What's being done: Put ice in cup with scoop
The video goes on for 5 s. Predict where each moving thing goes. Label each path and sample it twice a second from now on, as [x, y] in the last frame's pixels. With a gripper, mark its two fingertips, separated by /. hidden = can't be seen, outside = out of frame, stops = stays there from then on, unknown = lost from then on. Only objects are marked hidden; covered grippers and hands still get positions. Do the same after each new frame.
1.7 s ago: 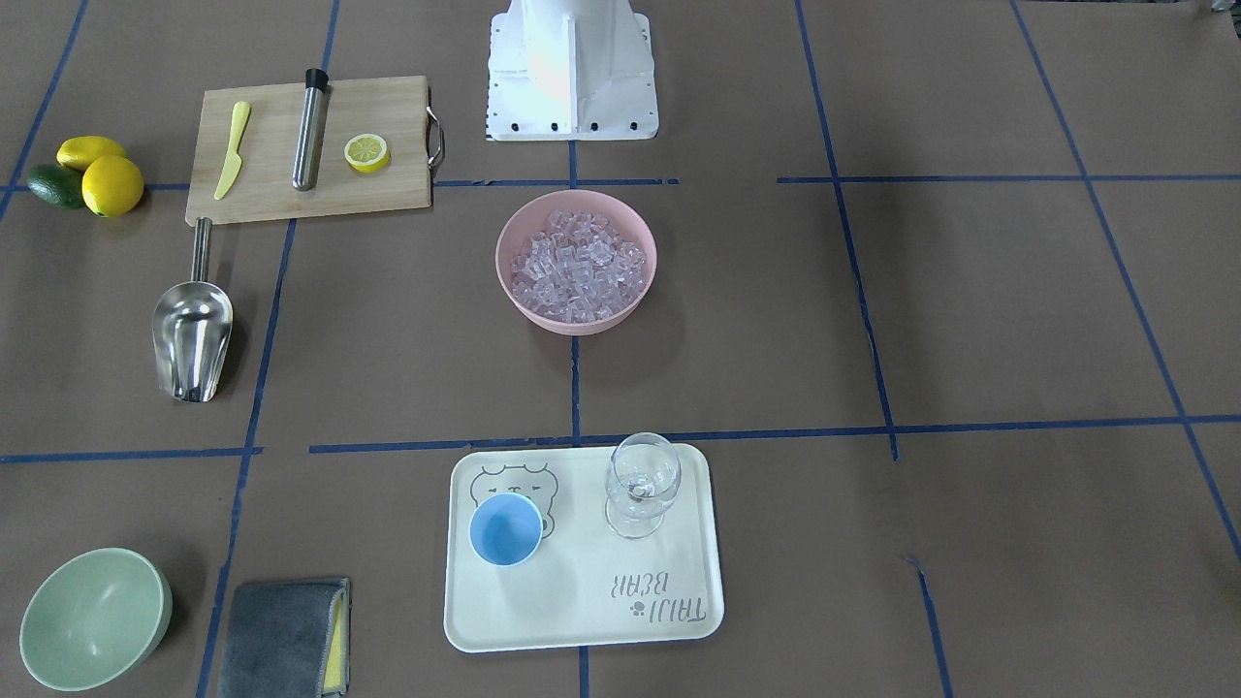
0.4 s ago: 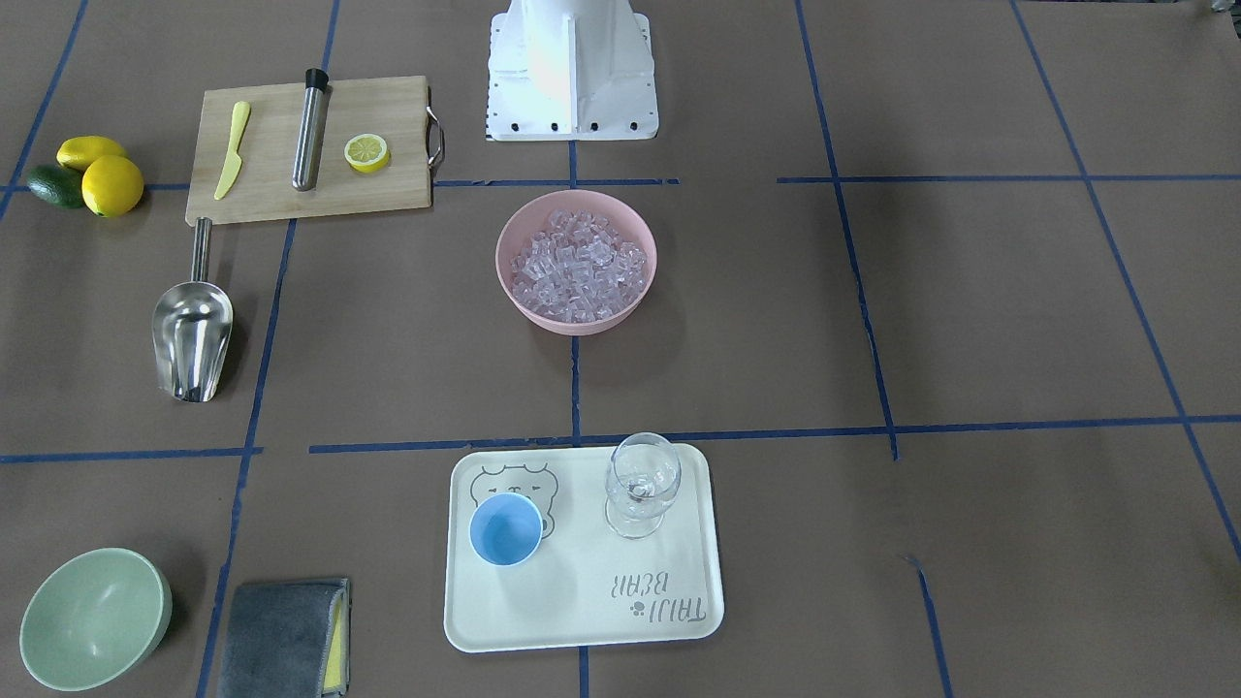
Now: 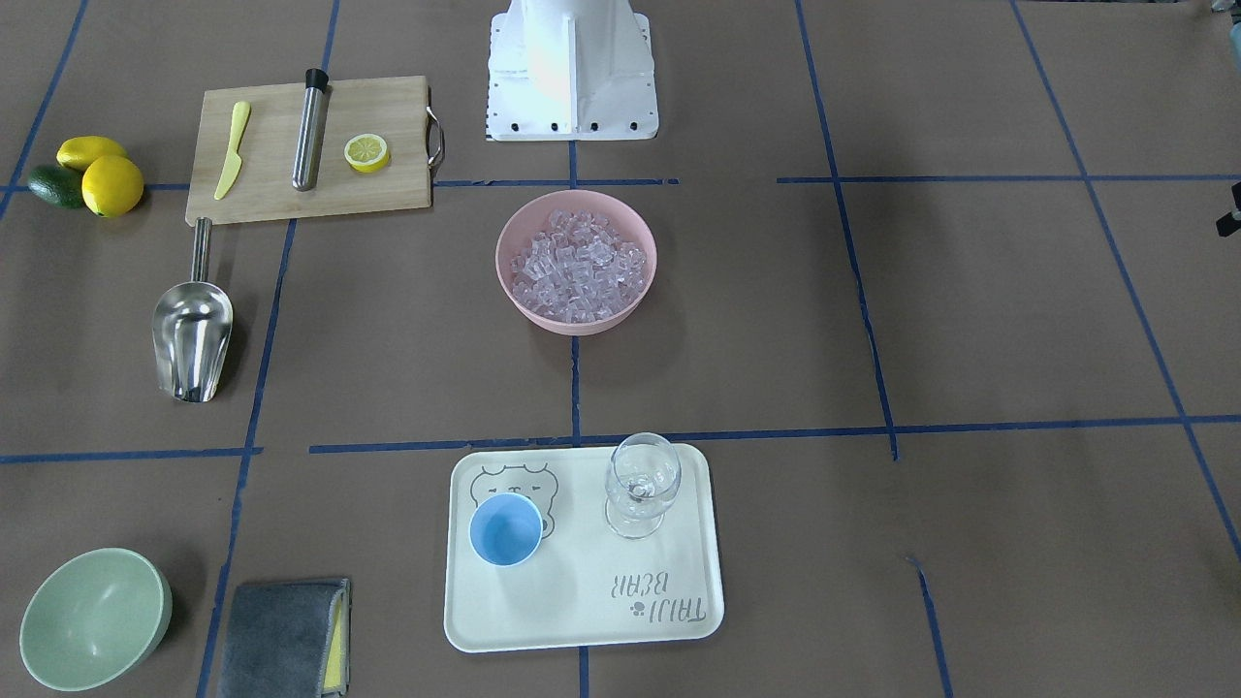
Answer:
metal scoop: [194, 326] [194, 326] [194, 326] [194, 326] [194, 326] [194, 326] [194, 326] [194, 326] [194, 326] [209, 306] [225, 285]
robot's left gripper: outside/[1212, 225] [1189, 257]/[1129, 221] [1062, 281]/[1014, 222] [878, 312]/[848, 249] [735, 309]/[722, 250] [685, 311]/[674, 255] [677, 312]/[667, 256] stops
robot's right gripper: outside outside [13, 293]/outside [91, 265]/[25, 280] [170, 246]/[103, 252] [208, 239]/[140, 241] [228, 242]/[159, 242] [237, 253]/[170, 252] [234, 265]/[179, 266] [215, 268]/[199, 268] [211, 242]/[194, 244]

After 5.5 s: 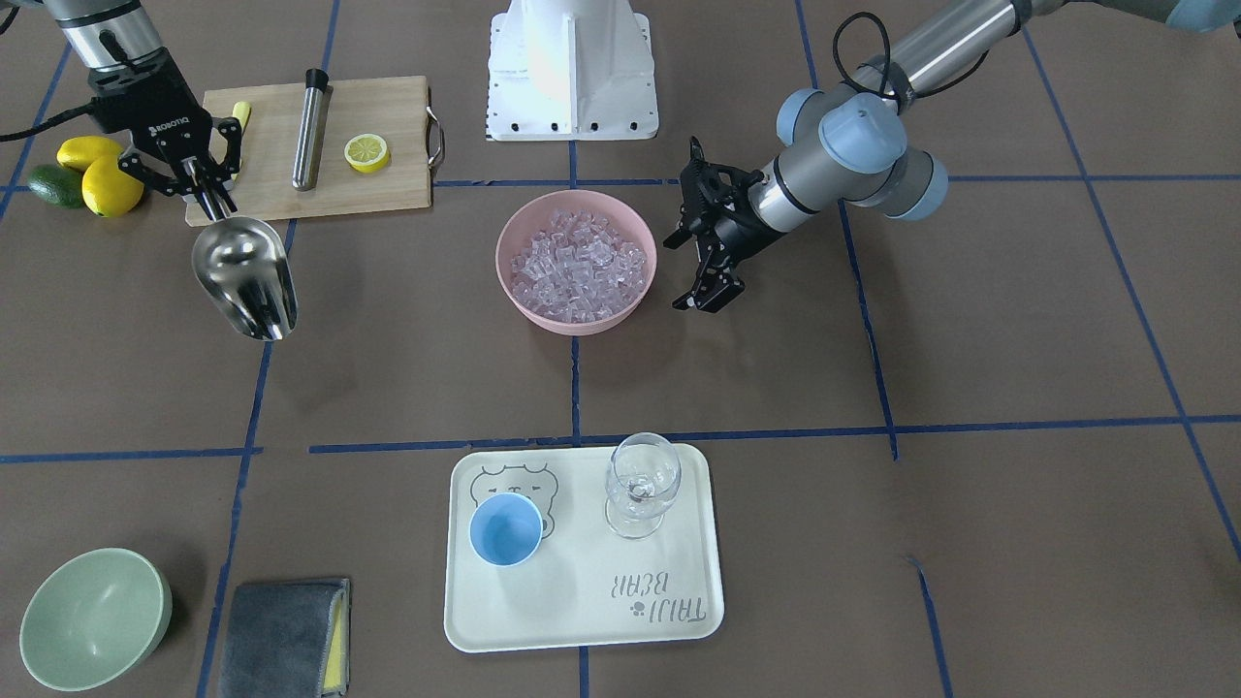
metal scoop: [241, 266] [308, 250] [375, 235] [415, 216] [455, 196] [487, 187] [505, 191] [511, 194] [516, 201] [521, 208] [524, 216]
robot's right gripper: [231, 214]/[215, 220] [274, 197]/[259, 205] [330, 185]/[317, 195] [394, 164]/[380, 173] [417, 126]/[404, 135] [430, 122]/[419, 133] [447, 129]/[439, 140] [469, 137]/[461, 149] [460, 140]/[452, 152] [458, 150]/[450, 161] [466, 169]/[459, 181]

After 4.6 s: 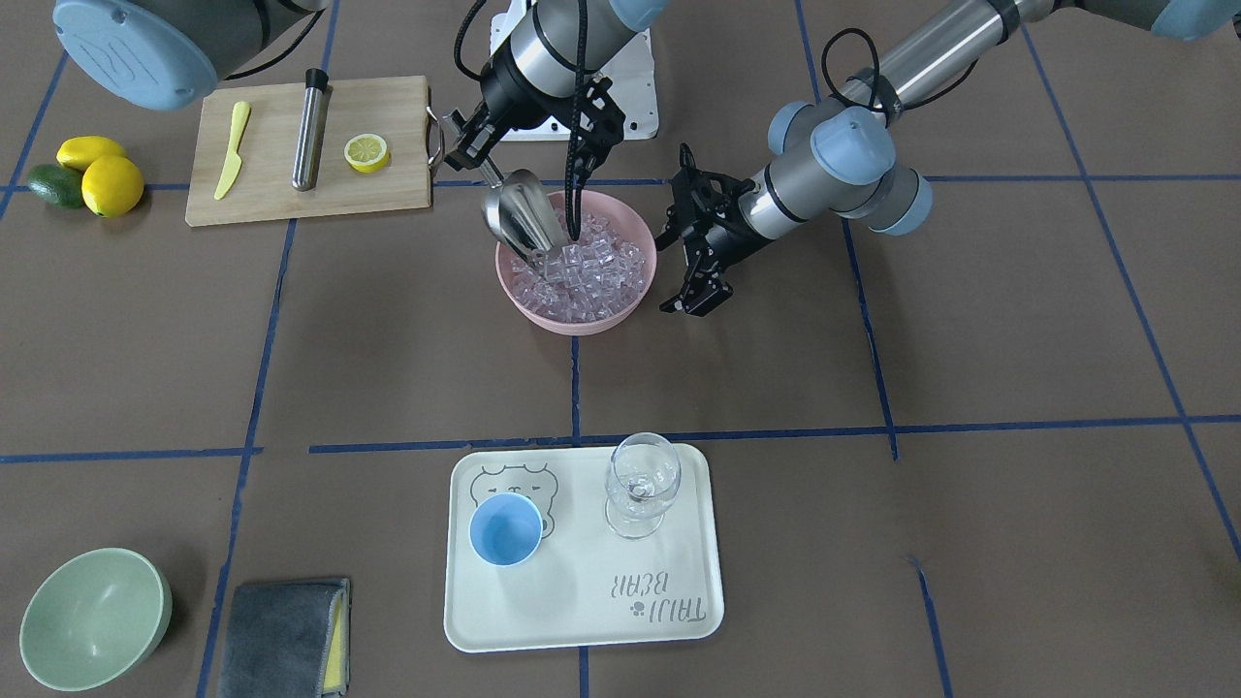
metal scoop: [522, 209] [524, 217] [527, 226] [530, 234] [537, 243] [540, 247] [540, 248] [541, 248] [544, 240] [546, 232] [517, 229]
portion of clear ice cubes: [572, 266] [573, 266] [575, 266] [577, 266] [582, 267] [583, 267] [582, 266] [581, 263] [575, 255] [569, 246] [538, 245]
robot's right gripper: [460, 153]/[452, 164] [466, 173]/[458, 185] [452, 190]/[444, 202] [449, 204]/[443, 216] [451, 214]/[445, 226] [458, 221]/[452, 233] [458, 224]/[451, 236] [462, 225]/[455, 237] [468, 226]/[461, 237] [474, 218]/[467, 230] [466, 207]/[459, 219]

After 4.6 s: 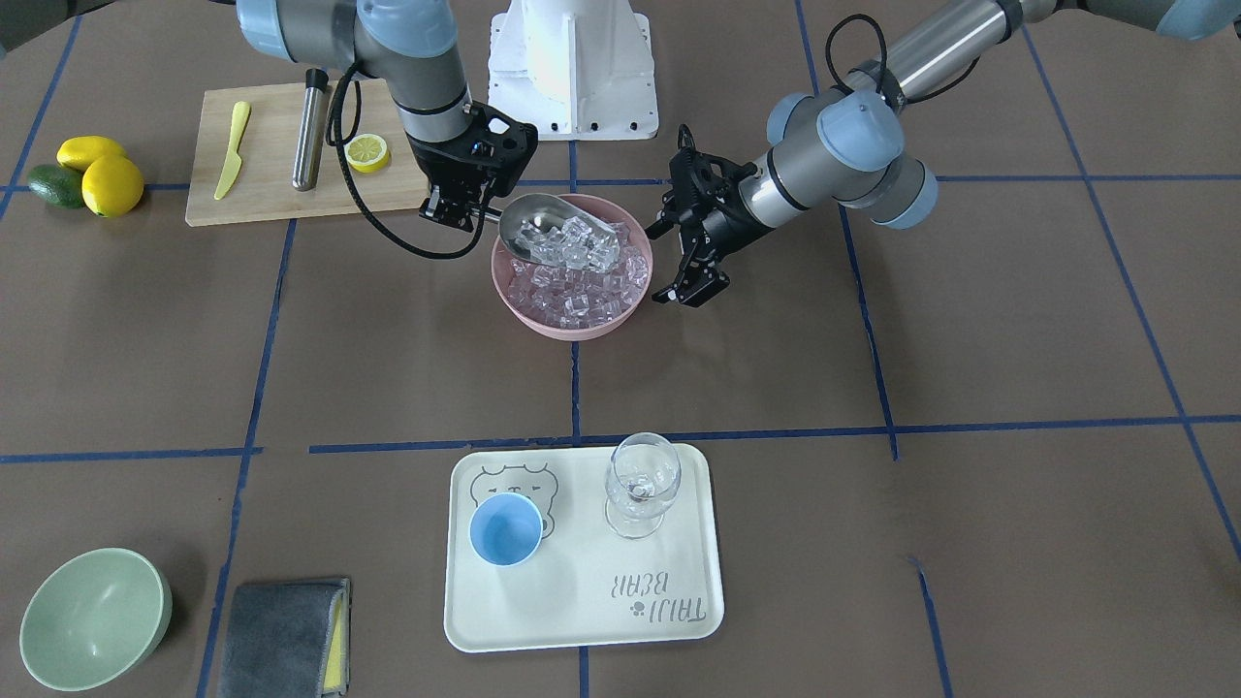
metal scoop: [547, 231] [509, 229] [471, 227] [457, 282] [452, 361] [452, 423] [454, 442] [451, 445] [439, 439] [429, 430] [425, 429]
portion of clear ice cubes: [568, 244] [529, 245] [491, 246] [474, 303] [467, 385] [465, 445] [466, 461] [462, 466] [479, 493] [504, 526] [510, 533]
robot's right gripper: [474, 217]/[467, 229] [460, 203]/[452, 214] [416, 179]/[404, 190] [387, 210]/[372, 220] [400, 280]/[383, 289] [412, 326]/[395, 335] [399, 337]/[381, 346] [384, 332]/[366, 343] [364, 324]/[347, 335] [349, 316]/[332, 328] [345, 312]/[328, 324]

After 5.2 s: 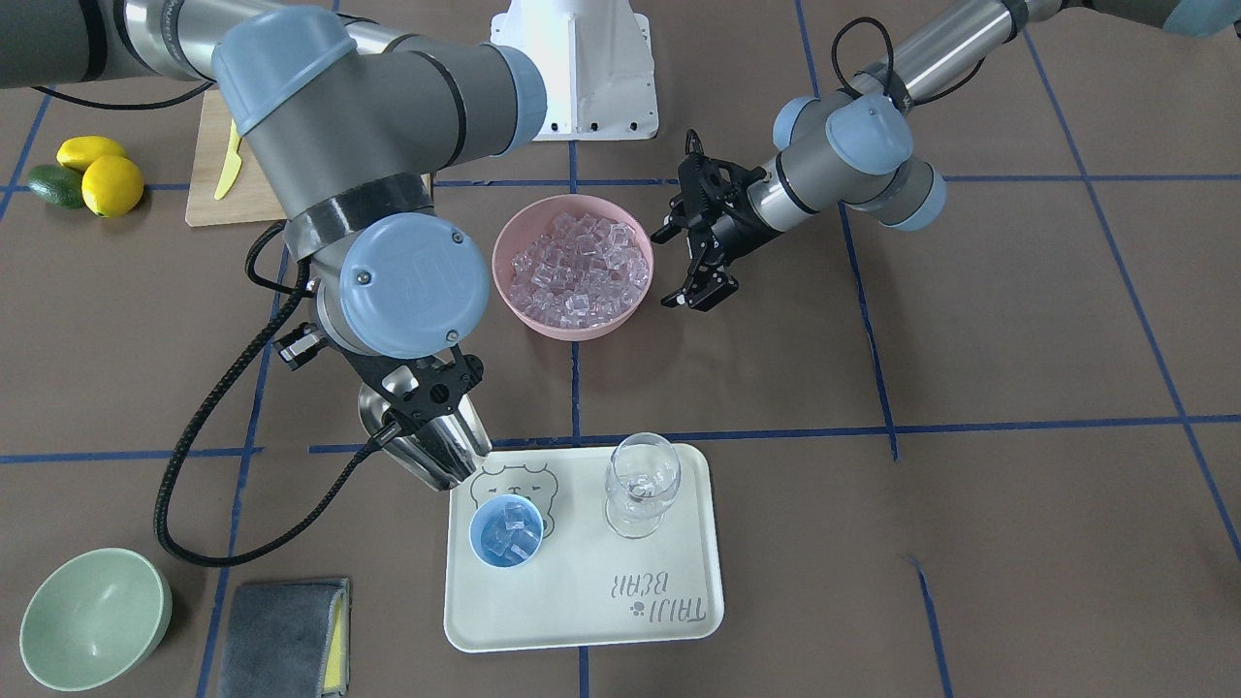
metal scoop: [425, 429] [341, 404] [257, 379] [230, 365] [204, 351] [189, 342] [193, 337] stops
robot's left gripper: [664, 309]/[652, 250] [664, 308]/[652, 249] [665, 308]/[653, 249] [667, 308]/[656, 249] [675, 312]/[662, 253] [680, 315]/[667, 256] [679, 313]/[666, 254] [684, 312]/[670, 253] [690, 316]/[675, 257] [798, 357]/[767, 299] [991, 389]/[935, 337]
robot's right gripper: [346, 311]/[328, 323] [323, 297]/[304, 304] [288, 288]/[269, 289] [272, 298]/[255, 296] [243, 287]/[227, 285] [231, 275]/[215, 273] [231, 266]/[215, 265] [238, 265]/[213, 264] [252, 266]/[185, 261] [204, 266]/[134, 259] [108, 275]/[43, 261]

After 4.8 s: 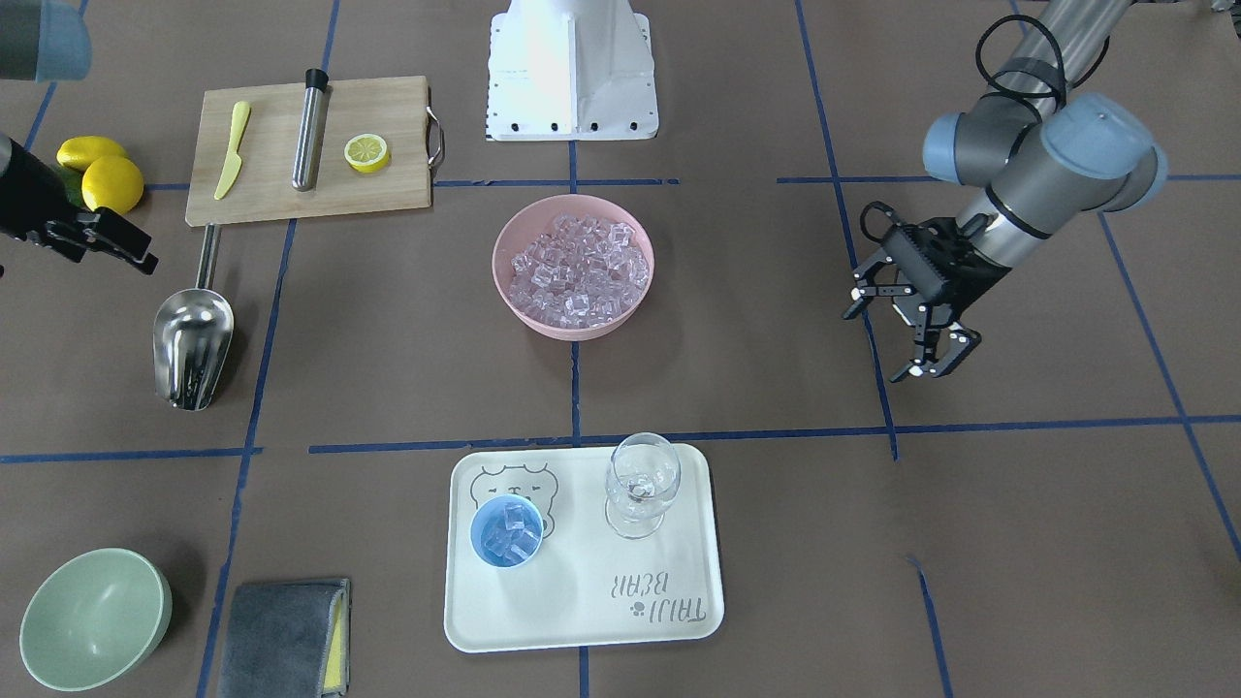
robot's left gripper: [890, 378]/[846, 322] [1118, 404]/[1054, 354] outside outside outside outside outside outside outside/[1236, 237] outside outside
robot's right gripper: [156, 267]/[89, 257] [70, 286]/[4, 271] [46, 293]/outside [42, 294]/outside [38, 297]/outside [2, 292]/outside outside outside stops

